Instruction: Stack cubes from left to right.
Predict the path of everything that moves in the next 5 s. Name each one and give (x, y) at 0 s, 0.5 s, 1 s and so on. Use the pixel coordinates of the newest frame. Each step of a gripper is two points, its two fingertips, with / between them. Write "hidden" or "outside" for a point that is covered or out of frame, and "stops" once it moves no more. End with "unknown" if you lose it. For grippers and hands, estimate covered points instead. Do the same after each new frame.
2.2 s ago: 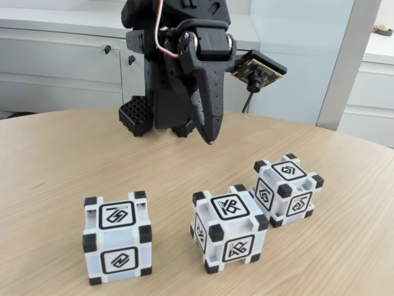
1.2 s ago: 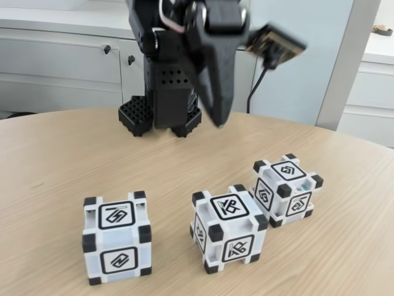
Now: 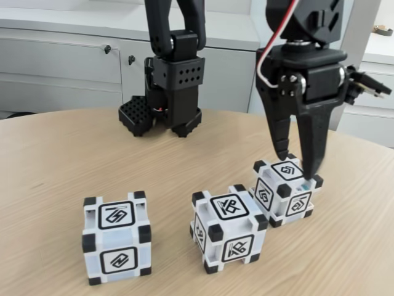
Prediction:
white cube with teal marks: (286, 190) (286, 190) (286, 190) (284, 162) (282, 135) (254, 126) (186, 146) (118, 165) (118, 166) (118, 173) (121, 188)
black robot gripper: (308, 179)/(283, 158) (321, 189)/(259, 149) (311, 207)/(251, 158) (314, 182)/(254, 142) (316, 157)/(257, 127) (284, 152)/(236, 125) (201, 177)/(179, 144) (119, 202)/(122, 163) (118, 203)/(122, 164) (117, 207)/(122, 164) (139, 200)/(135, 159)

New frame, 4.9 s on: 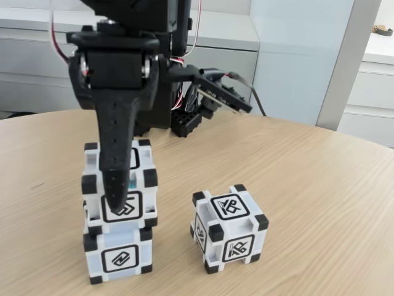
white cube with crossed symbol: (229, 228) (229, 228) (229, 228) (228, 226) (211, 200) (257, 104) (162, 89) (139, 92) (87, 82) (92, 116) (102, 139)
black robot gripper: (116, 212)/(122, 163) (228, 152)/(187, 145) (275, 200)/(215, 165) (244, 246)/(204, 186) (222, 230)/(203, 192) (285, 118)/(229, 101) (171, 106)/(157, 94) (141, 114)/(137, 99) (85, 104)/(97, 91) (87, 142)/(101, 120) (99, 164)/(109, 133)

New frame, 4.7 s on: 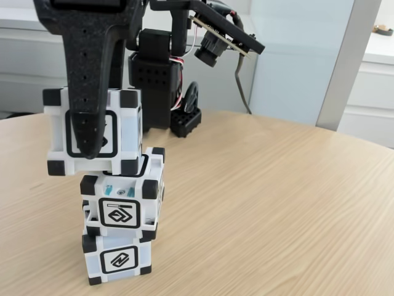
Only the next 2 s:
white cube with crossed symbol: (95, 131) (106, 144) stops
black robot gripper: (90, 157)/(103, 133) (105, 168)/(113, 134) outside (222, 88)/(218, 83) (220, 99)/(216, 96)

